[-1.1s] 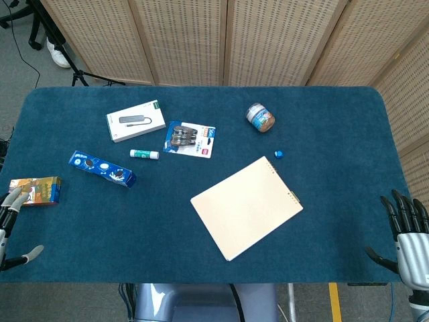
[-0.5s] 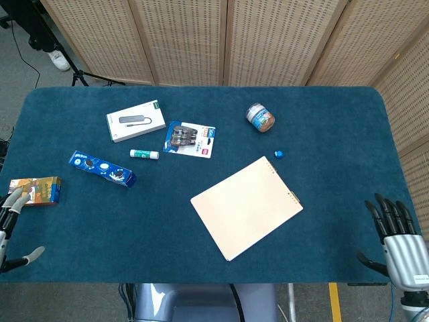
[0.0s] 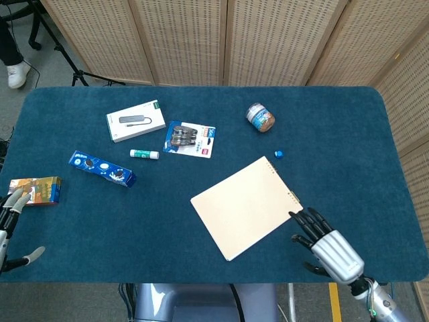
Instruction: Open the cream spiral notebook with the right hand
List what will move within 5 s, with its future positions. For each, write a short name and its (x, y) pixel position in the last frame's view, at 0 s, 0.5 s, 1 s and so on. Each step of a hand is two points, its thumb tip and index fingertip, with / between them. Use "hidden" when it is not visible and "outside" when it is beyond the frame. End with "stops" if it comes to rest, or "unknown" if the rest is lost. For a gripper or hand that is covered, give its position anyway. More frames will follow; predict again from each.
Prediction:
cream spiral notebook: (246, 207) (246, 207) (246, 207) (246, 207) (246, 205) (245, 203) (245, 201) (244, 202) (239, 209) (225, 221) (226, 219)
right robot hand: (304, 264)/(292, 238) (278, 258)/(264, 237) (253, 257)/(239, 240) (240, 257)/(225, 244) (233, 254)/(221, 243) (227, 247)/(218, 237) (225, 238)/(217, 225) (227, 235)/(218, 219) (224, 246)/(217, 233) (215, 255)/(208, 243) (227, 220)/(226, 207)

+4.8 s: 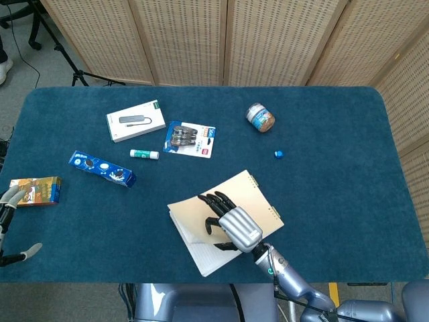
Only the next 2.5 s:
cream spiral notebook: (225, 221) (227, 216) (246, 196) (252, 199) (250, 201) (248, 202)
right robot hand: (214, 245)/(209, 233) (245, 184)/(251, 168) (304, 153)/(316, 139) (326, 160)/(337, 148) (320, 173)/(333, 140) (316, 181)/(330, 135)

